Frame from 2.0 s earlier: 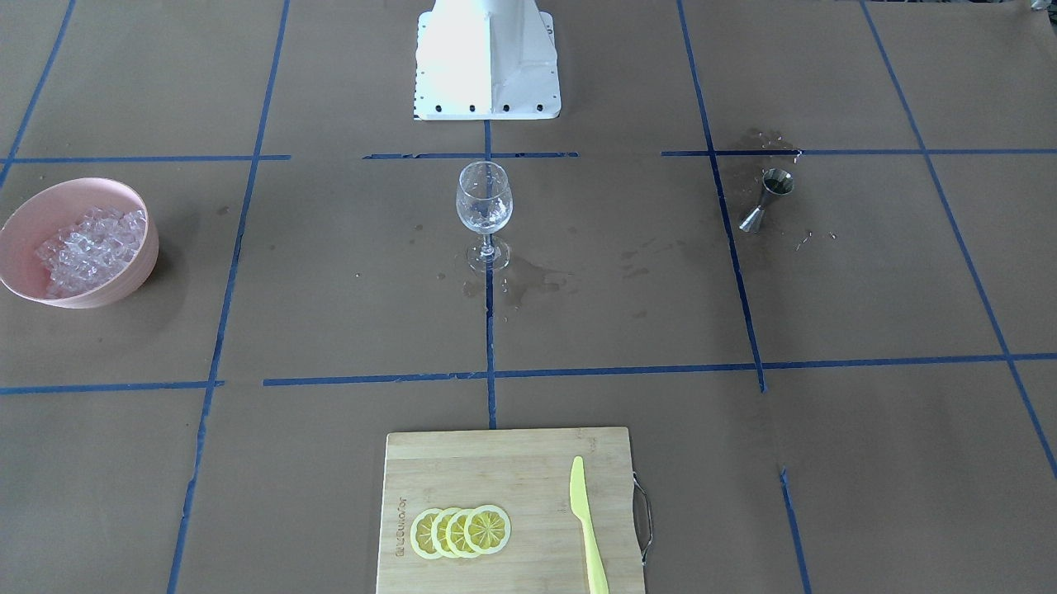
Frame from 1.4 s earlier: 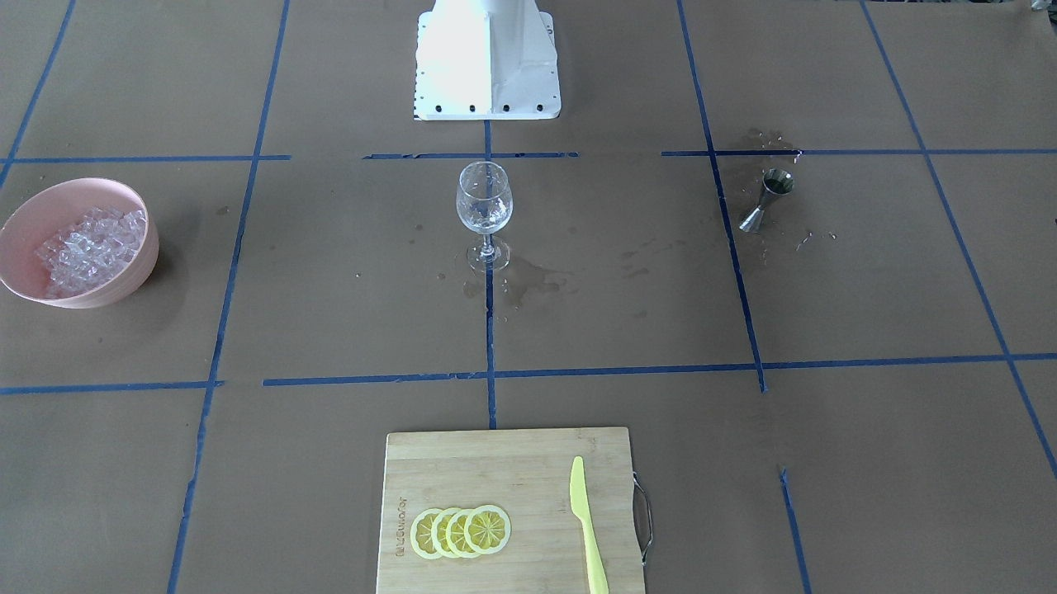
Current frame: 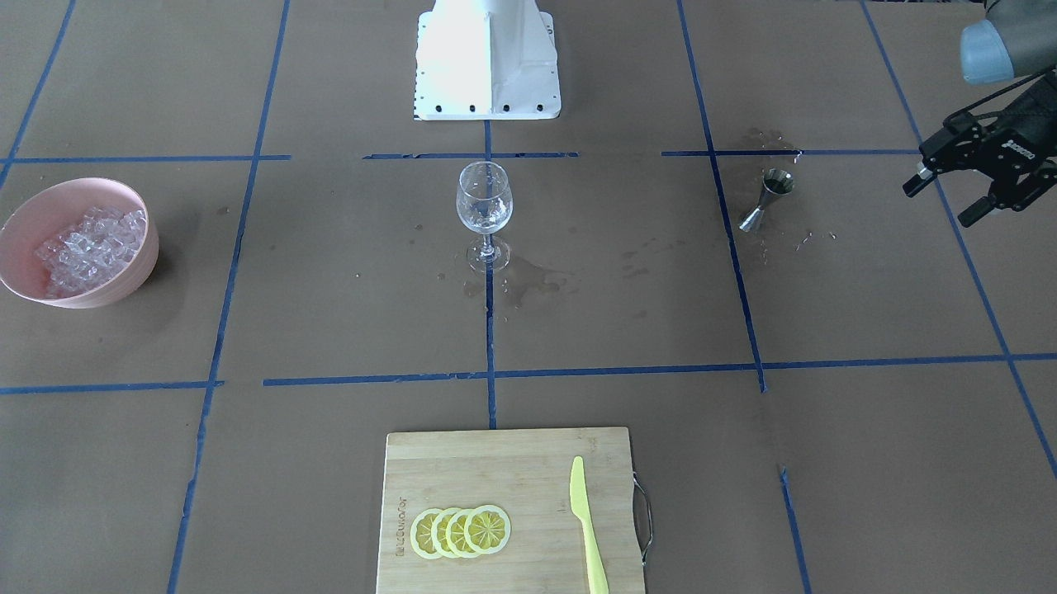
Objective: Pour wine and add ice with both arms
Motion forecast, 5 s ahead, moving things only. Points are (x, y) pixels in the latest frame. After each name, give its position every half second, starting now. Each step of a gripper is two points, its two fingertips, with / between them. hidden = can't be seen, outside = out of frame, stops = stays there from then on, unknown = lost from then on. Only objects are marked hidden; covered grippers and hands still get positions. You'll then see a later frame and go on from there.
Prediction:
robot's left gripper: (961, 221)/(909, 193) (900, 164)/(849, 140) (844, 140)/(796, 127) (797, 143)/(750, 139) (785, 161)/(741, 158) (801, 178)/(751, 176) (800, 193)/(748, 191) (789, 203)/(739, 203) (774, 213)/(747, 213) (774, 215)/(751, 215) (775, 214)/(756, 214)

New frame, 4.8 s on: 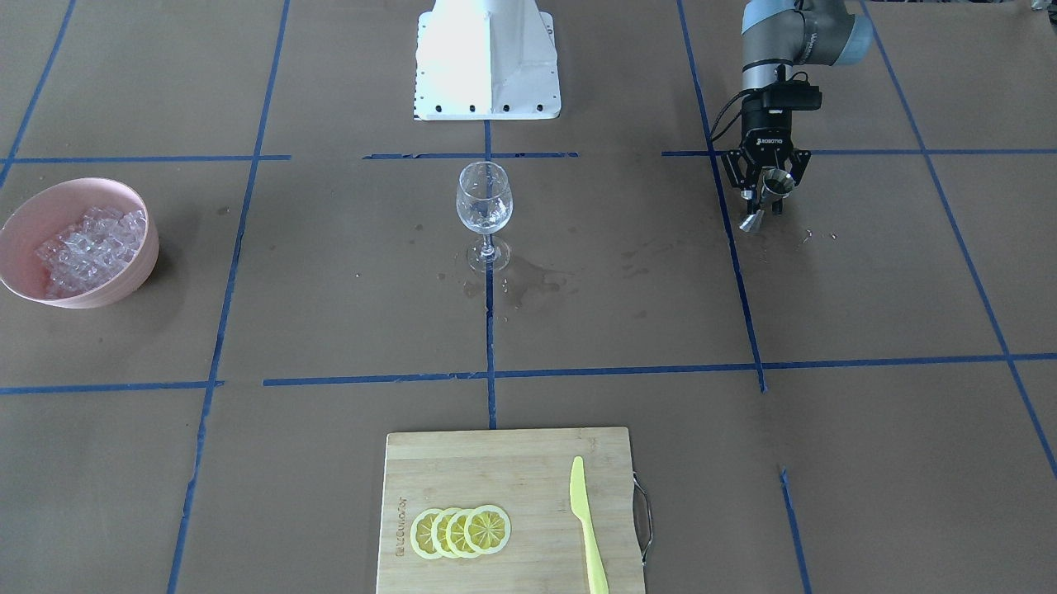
steel jigger: (766, 200) (759, 191) (753, 183) (691, 164) (617, 143) (578, 143) (559, 155) (540, 167) (538, 171) stops
robot's left gripper: (775, 215)/(755, 214) (770, 214)/(758, 214) (759, 203)/(747, 202) (691, 184)/(678, 181) (621, 168)/(607, 164) (562, 158)/(547, 154) (550, 180)/(536, 178) (548, 190)/(536, 188) (549, 190)/(539, 188) (547, 190)/(539, 188) (545, 198)/(539, 195)

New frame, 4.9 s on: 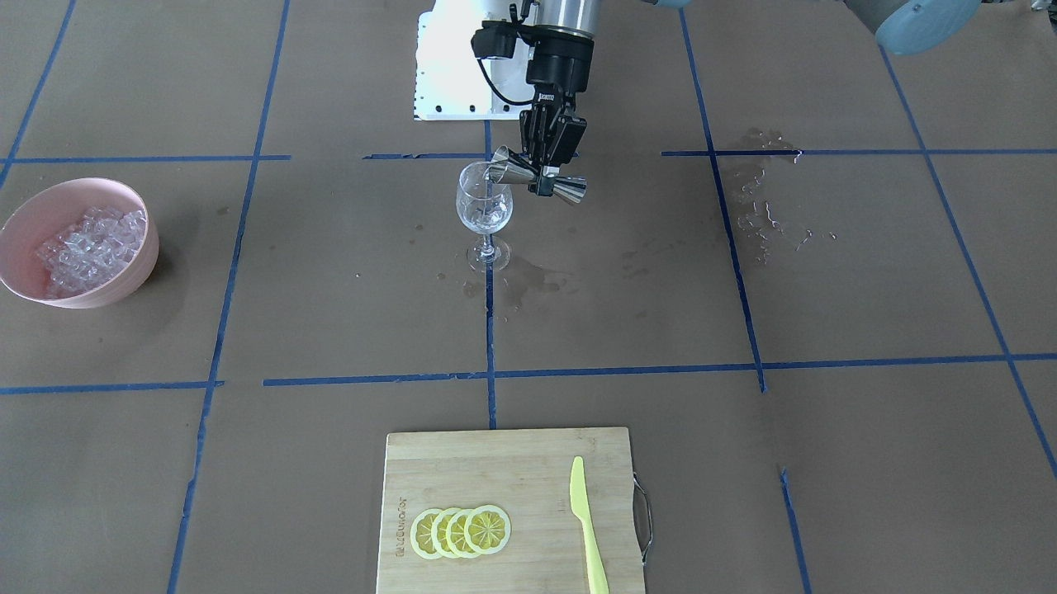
steel jigger: (538, 177) (538, 173) (538, 169) (539, 167) (542, 171) (573, 175) (619, 181) (665, 186) (730, 196) (805, 208) (829, 214)
robot's left gripper: (544, 198)/(538, 195) (548, 190)/(544, 187) (545, 183)/(544, 179) (543, 188)/(544, 184) (544, 191)/(544, 186) (561, 193)/(555, 189) (595, 202)/(584, 198) (655, 206)/(641, 202) (764, 228)/(748, 225) (854, 232)/(841, 228) (815, 238)/(803, 235)
robot's right gripper: outside outside outside outside outside outside (39, 303)/outside (57, 296)/outside (75, 280)/(14, 289) (78, 267)/(18, 274) (77, 264)/(18, 270)

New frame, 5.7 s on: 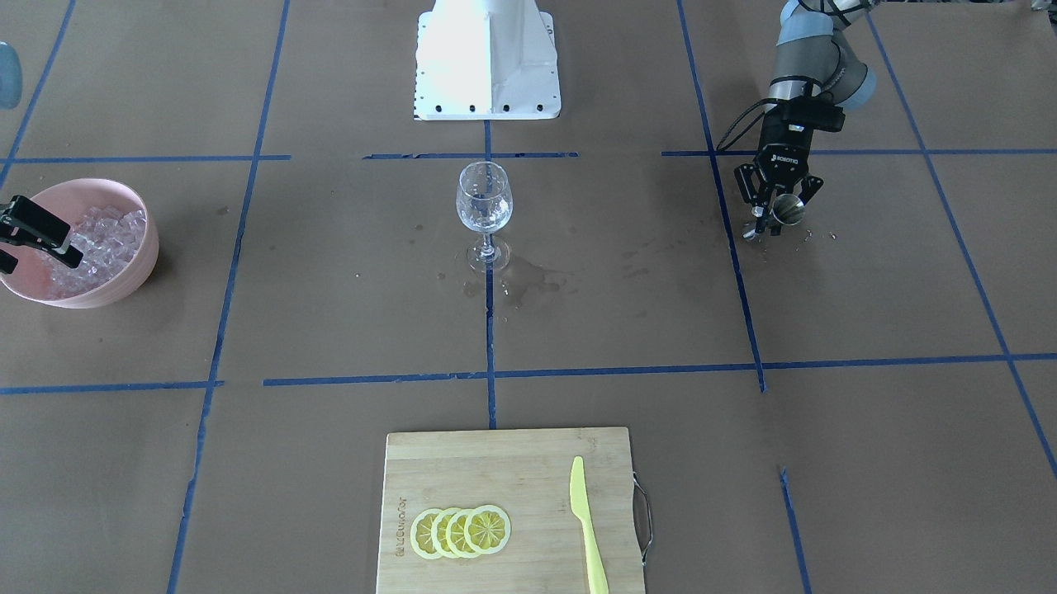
robot's left gripper: (773, 235)/(761, 233) (769, 234)/(756, 231) (780, 232)/(744, 224) (790, 226)/(737, 214) (809, 197)/(756, 180) (854, 186)/(802, 164) (896, 194)/(845, 168) (926, 216)/(873, 189) (928, 218)/(875, 191) (931, 218)/(877, 191) (950, 218)/(895, 191)
robot's right gripper: (78, 264)/(19, 270) (79, 264)/(19, 270) (80, 262)/(20, 269) (80, 261)/(20, 268) (80, 260)/(20, 267) (82, 259)/(23, 266) (101, 254)/(43, 255) (114, 246)/(58, 240) (114, 245)/(63, 238) (96, 246)/(80, 243) (91, 242)/(75, 240)

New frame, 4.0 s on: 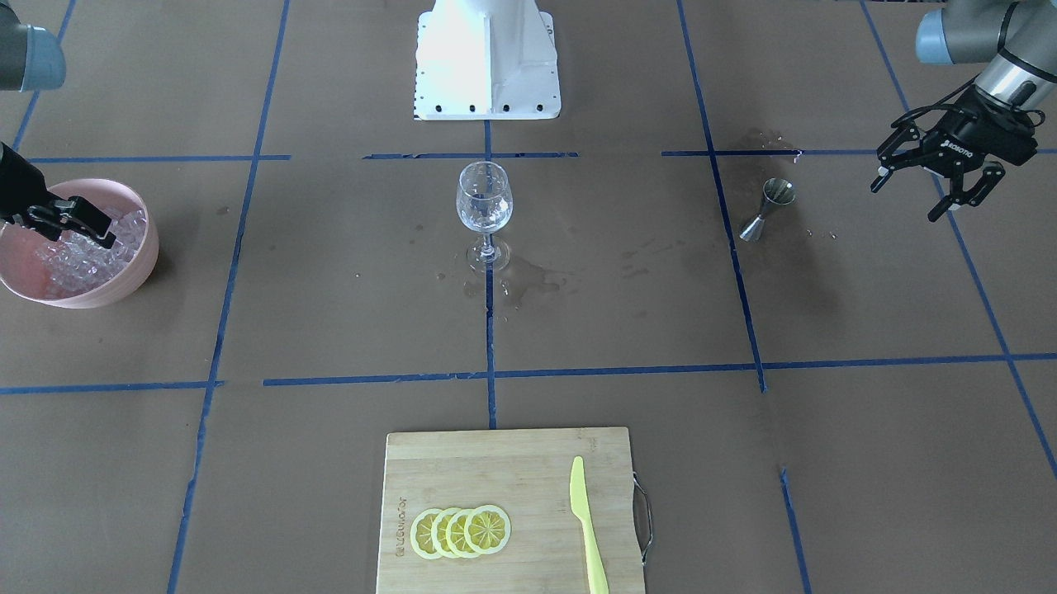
clear ice cube: (86, 236) (81, 234) (76, 232) (71, 229) (153, 229) (263, 206) (375, 180) (469, 162) (475, 184) (482, 205) (484, 211)
robot's left gripper: (928, 218)/(875, 191) (930, 218)/(877, 191) (947, 217)/(892, 190) (979, 244)/(918, 220) outside/(983, 271) outside/(1030, 249) outside stops
robot's right gripper: (114, 244)/(63, 238) (97, 246)/(79, 243) (92, 243)/(76, 241) (77, 230)/(60, 229) (154, 230)/(138, 230) (271, 209)/(256, 209) (413, 180)/(396, 180) (485, 155)/(468, 155) (497, 158)/(470, 158) (492, 156)/(436, 155) (370, 181)/(309, 176)

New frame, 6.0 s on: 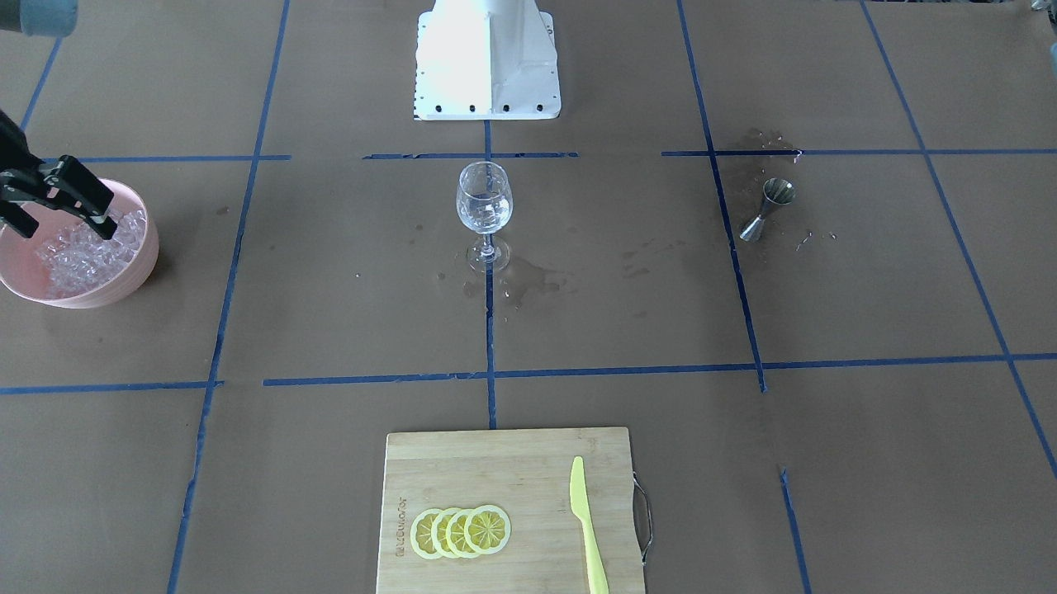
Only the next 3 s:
robot's right gripper: (84, 238)/(9, 240) (39, 237)/outside outside outside outside outside outside

